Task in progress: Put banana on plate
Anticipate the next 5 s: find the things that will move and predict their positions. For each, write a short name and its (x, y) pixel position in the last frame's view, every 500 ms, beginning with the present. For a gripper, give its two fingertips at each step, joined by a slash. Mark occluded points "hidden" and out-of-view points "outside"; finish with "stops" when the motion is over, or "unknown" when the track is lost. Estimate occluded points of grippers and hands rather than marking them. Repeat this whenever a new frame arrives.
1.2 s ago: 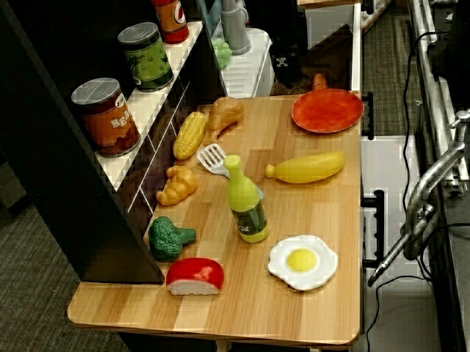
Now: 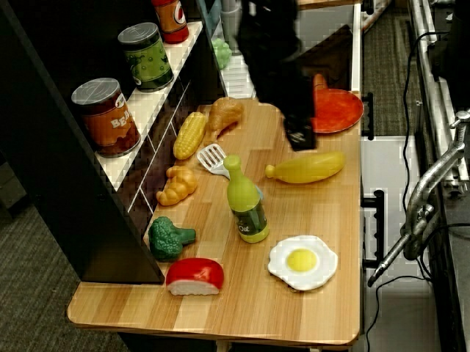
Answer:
yellow toy banana: (307, 168) (307, 168) (307, 168) (307, 168) (307, 168) (307, 167) (309, 161) (310, 155) (314, 142) (324, 117) (334, 91)
black robot gripper: (304, 150)/(303, 131) (309, 139)/(307, 121) (314, 129)/(311, 112) (316, 132)/(313, 114) (316, 145)/(314, 123) (314, 161)/(312, 137) (314, 164)/(311, 140) (313, 167)/(311, 142) (316, 158)/(313, 134) (323, 132)/(320, 110) (330, 106)/(327, 85)

